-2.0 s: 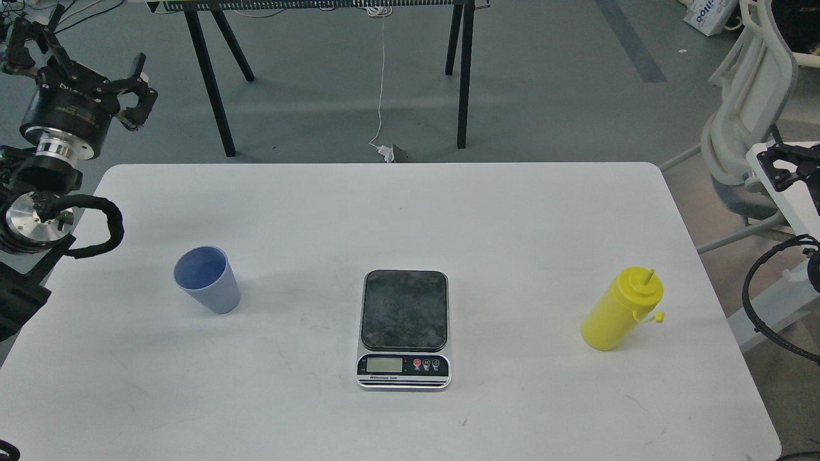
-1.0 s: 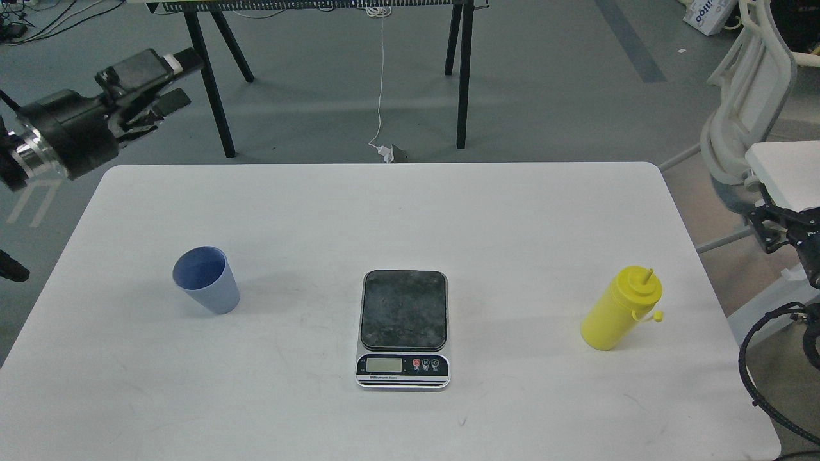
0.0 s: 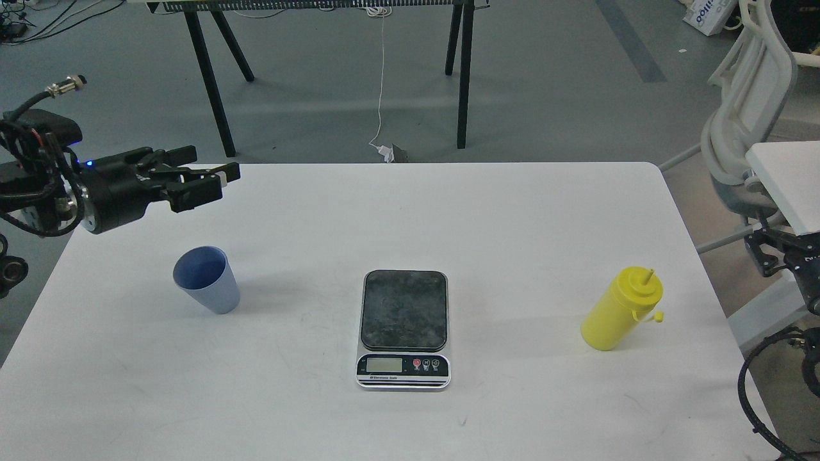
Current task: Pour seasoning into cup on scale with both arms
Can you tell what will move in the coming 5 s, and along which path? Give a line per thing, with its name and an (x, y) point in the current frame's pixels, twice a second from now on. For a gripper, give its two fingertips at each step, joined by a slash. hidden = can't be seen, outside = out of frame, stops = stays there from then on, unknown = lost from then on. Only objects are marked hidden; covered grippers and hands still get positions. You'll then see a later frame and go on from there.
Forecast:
blue plastic cup: (208, 279) (208, 279) (208, 279) (208, 279) (268, 282) (348, 287) (397, 289) stops
robot's left gripper: (240, 174)/(201, 157) (240, 226)/(202, 205) (207, 250)/(177, 238) (198, 261)/(195, 260) (269, 198)/(268, 197) (417, 255)/(415, 252) (401, 273)/(394, 263) (438, 220)/(402, 195) outside/(319, 9) outside outside
robot's right gripper: outside/(767, 208) outside/(766, 209) outside/(767, 208) outside/(767, 208) outside/(773, 209) outside/(800, 216) outside/(806, 216) outside/(819, 233) outside/(788, 314) (693, 355)/(633, 368) (643, 327)/(586, 337)

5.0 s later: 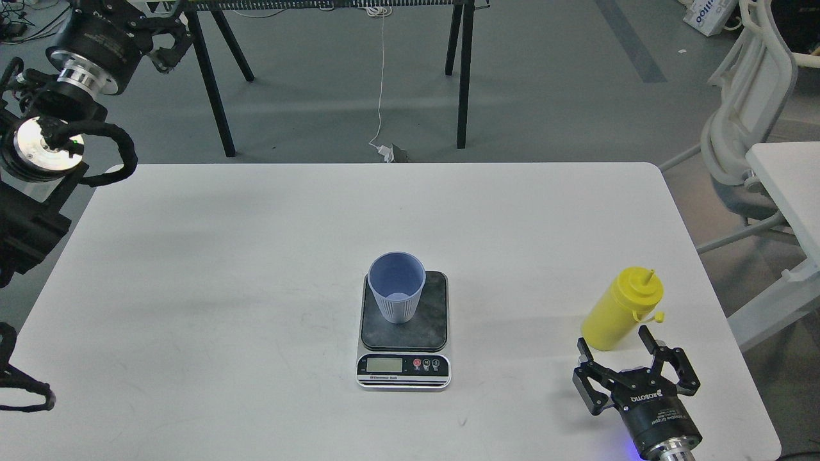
yellow squeeze bottle: (621, 309) (623, 305) (625, 299) (596, 255) (540, 182) (483, 109) (419, 143) (396, 164) (454, 147) (551, 164) (653, 210)
robot's left gripper: outside outside outside outside outside outside outside/(165, 11) outside/(166, 11) outside/(167, 13) outside/(175, 10) outside/(177, 17)
robot's right gripper: (643, 327)/(586, 337) (647, 315)/(591, 321) (649, 286)/(602, 291) (629, 252)/(612, 255) (617, 74)/(599, 88) (448, 79)/(450, 89) (385, 157)/(391, 157) (367, 176)/(373, 174) (413, 154)/(419, 156) (528, 115)/(524, 125) (660, 170)/(649, 176)

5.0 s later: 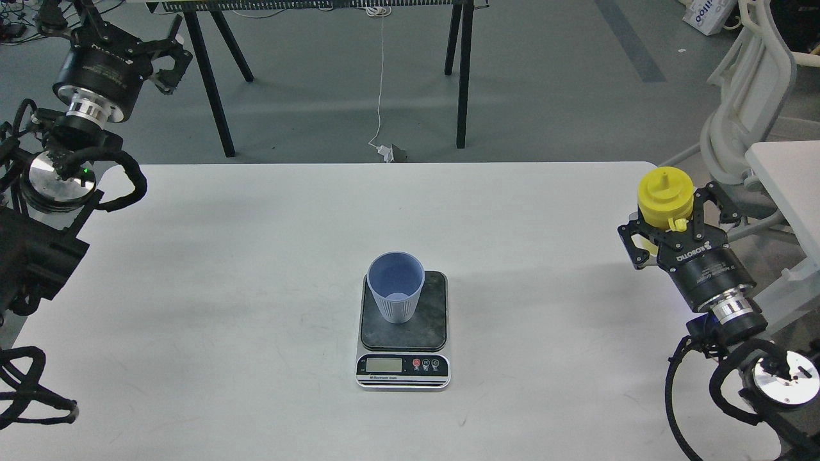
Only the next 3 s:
yellow squeeze bottle: (662, 214) (613, 280) (604, 305) (616, 310) (624, 316) stops
robot's left gripper: outside/(177, 17) outside/(177, 16) outside/(186, 17) outside/(178, 6) outside/(169, 2) outside outside/(157, 5)
robot's right gripper: (655, 183)/(644, 188) (612, 247)/(601, 250) (601, 278)/(576, 283) (642, 282)/(586, 291) (676, 330)/(619, 347) (814, 250)/(745, 275) outside/(785, 81)

